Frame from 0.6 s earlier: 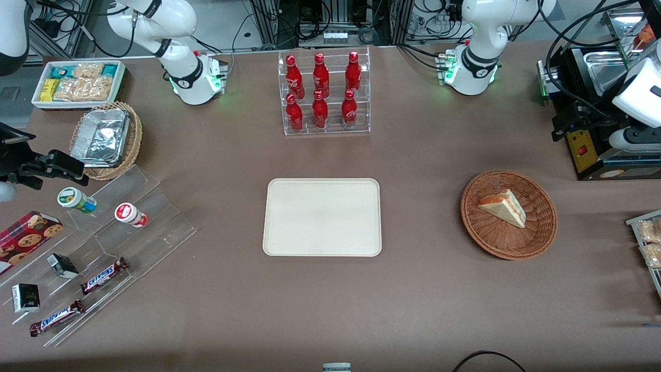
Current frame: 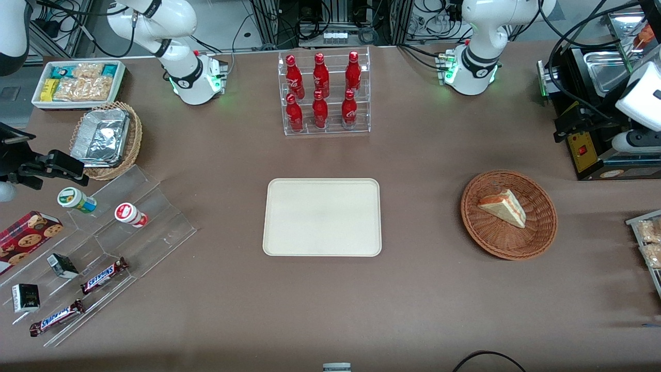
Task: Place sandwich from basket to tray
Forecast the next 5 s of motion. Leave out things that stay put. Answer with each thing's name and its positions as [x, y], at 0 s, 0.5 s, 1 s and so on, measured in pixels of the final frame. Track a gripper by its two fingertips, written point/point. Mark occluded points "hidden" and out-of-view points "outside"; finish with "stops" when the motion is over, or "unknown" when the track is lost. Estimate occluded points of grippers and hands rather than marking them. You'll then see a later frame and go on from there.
triangular sandwich: [504, 207] [504, 207] [504, 207] [504, 207] [504, 207] [504, 207] [504, 206] [505, 203] [495, 207] [447, 216] [392, 220]
gripper: [557, 139]/[601, 137] [567, 153]/[605, 144] [559, 186]/[588, 169] [532, 205]/[550, 184] [521, 219]/[529, 194] [510, 218]/[517, 193] [498, 221]/[504, 198] [497, 211]/[502, 200] [504, 209]/[510, 201] [445, 219]/[454, 213] [370, 215]/[380, 213]

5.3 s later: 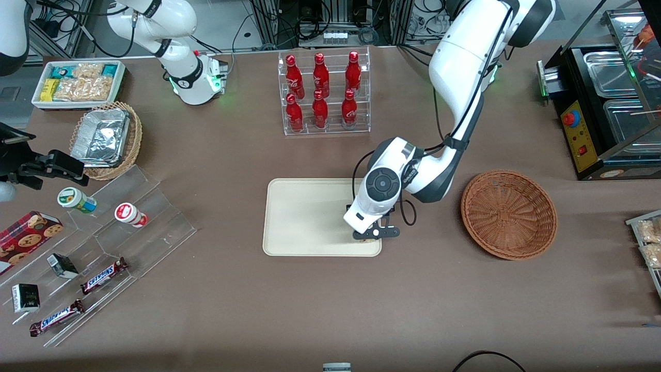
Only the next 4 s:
gripper: [363, 215]/[374, 214] [355, 219]/[366, 219] [352, 218]/[365, 218] [345, 224]/[373, 222] [425, 224]/[456, 213] [500, 186]/[534, 175] [544, 146]/[585, 139] [548, 135]/[591, 131] unknown

